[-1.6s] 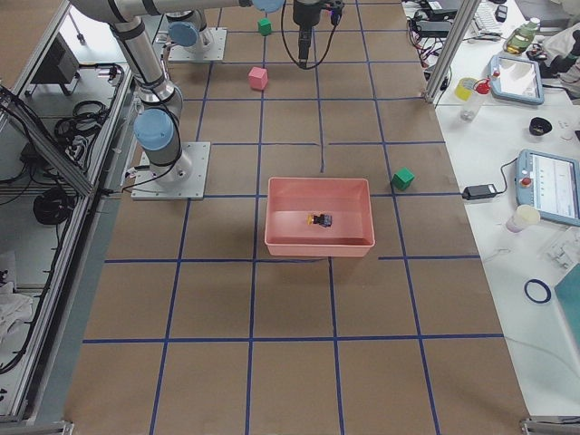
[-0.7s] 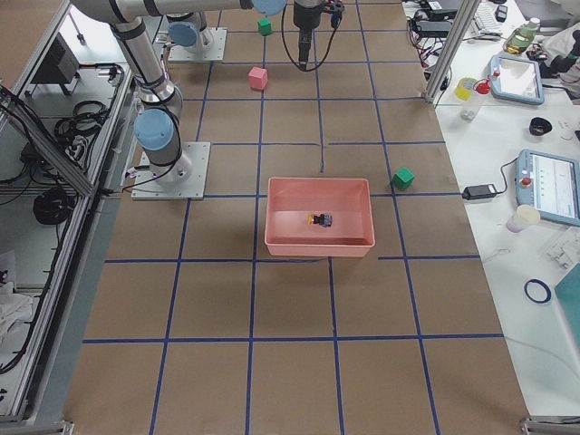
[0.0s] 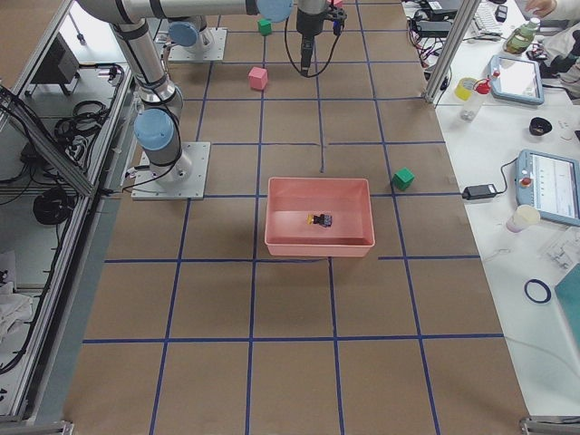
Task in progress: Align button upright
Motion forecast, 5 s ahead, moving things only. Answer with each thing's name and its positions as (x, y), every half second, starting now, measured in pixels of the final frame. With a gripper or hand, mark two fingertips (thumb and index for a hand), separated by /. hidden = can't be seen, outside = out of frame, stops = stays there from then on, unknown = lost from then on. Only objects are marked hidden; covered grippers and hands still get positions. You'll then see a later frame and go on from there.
yellow-capped black push button: (320, 219) (320, 219) (320, 219) (320, 219) (320, 219) (320, 219) (320, 219) (320, 219) (320, 219) (323, 210) (330, 179)
bystander's hand: (532, 12)/(526, 9) (533, 20)/(529, 19) (535, 27)/(532, 29) (536, 35)/(535, 39) stops
robot's right gripper: (305, 59)/(304, 76) (306, 62)/(304, 78) (311, 77)/(310, 94) (315, 111)/(319, 132) (320, 156)/(330, 179) (315, 188)/(324, 210) (312, 203)/(320, 225) (317, 209)/(325, 231) (318, 215)/(322, 228) (318, 213)/(321, 222) (322, 193)/(325, 202)

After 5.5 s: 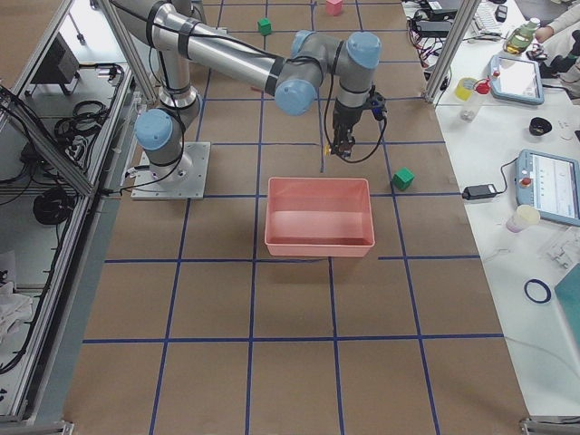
yellow-capped black push button: (337, 150) (340, 107) (340, 89) (337, 86) (336, 87) stops
robot's left gripper: outside outside outside outside outside outside outside outside (301, 8)/(304, 20) (307, 33)/(309, 45) (311, 54)/(312, 67)
robot's right gripper: (337, 144)/(340, 153) (342, 98)/(344, 105) (336, 80)/(339, 86) (333, 82)/(337, 88) (333, 85)/(336, 91) (334, 86)/(337, 92) (333, 74)/(341, 89) (330, 75)/(338, 91) (315, 66)/(323, 83) (303, 54)/(310, 72) (303, 50)/(310, 68)

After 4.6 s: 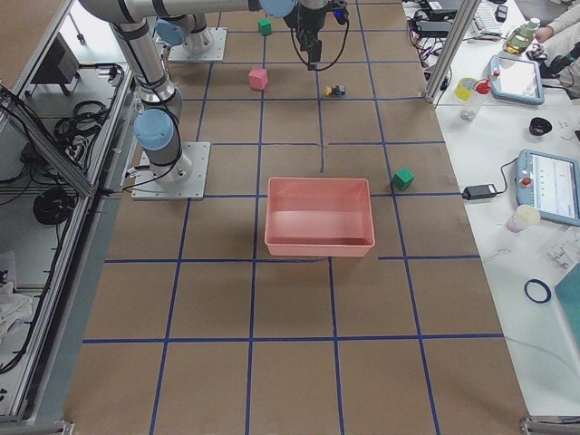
robot's left gripper: (308, 40)/(310, 52) (312, 59)/(313, 73) (319, 70)/(320, 83) (316, 78)/(318, 92) (320, 82)/(322, 95) (325, 85)/(326, 98) (328, 81)/(330, 94) (328, 83)/(330, 96) (329, 86)/(331, 96) (329, 87)/(330, 97) (331, 87)/(332, 93)

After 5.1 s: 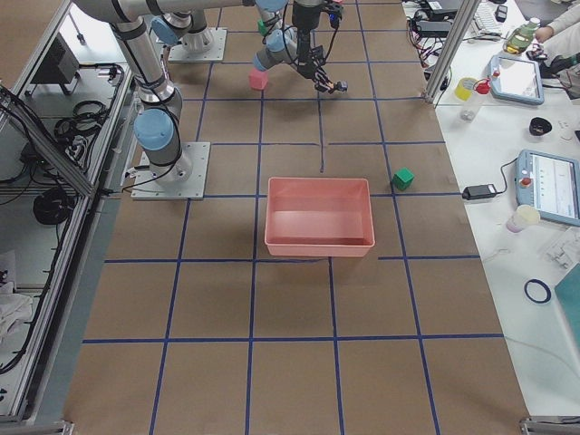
yellow-capped black push button: (338, 86) (337, 77) (336, 68) (330, 69) (322, 76) (321, 79) (320, 83) (319, 86) stops
robot's left gripper: (332, 86)/(333, 92) (335, 73)/(337, 79) (332, 61)/(335, 66) (321, 65)/(328, 68) (318, 72)/(327, 74) (318, 75)/(328, 77) (316, 79)/(325, 81) (315, 82)/(324, 85) (315, 84)/(324, 87) (314, 83)/(329, 85) (317, 69)/(338, 71)

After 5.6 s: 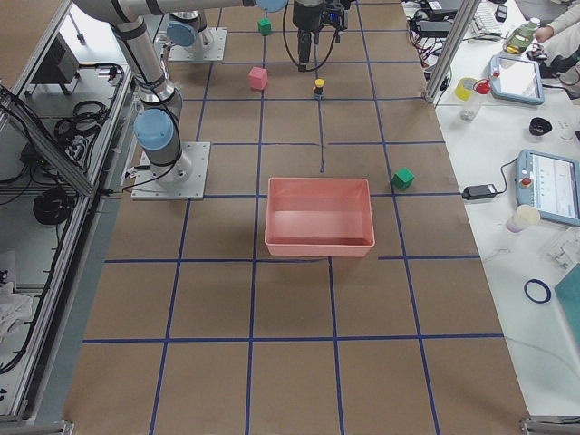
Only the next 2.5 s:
robot's left gripper: (317, 46)/(337, 45) (319, 29)/(326, 36) outside/(321, 9) outside outside outside

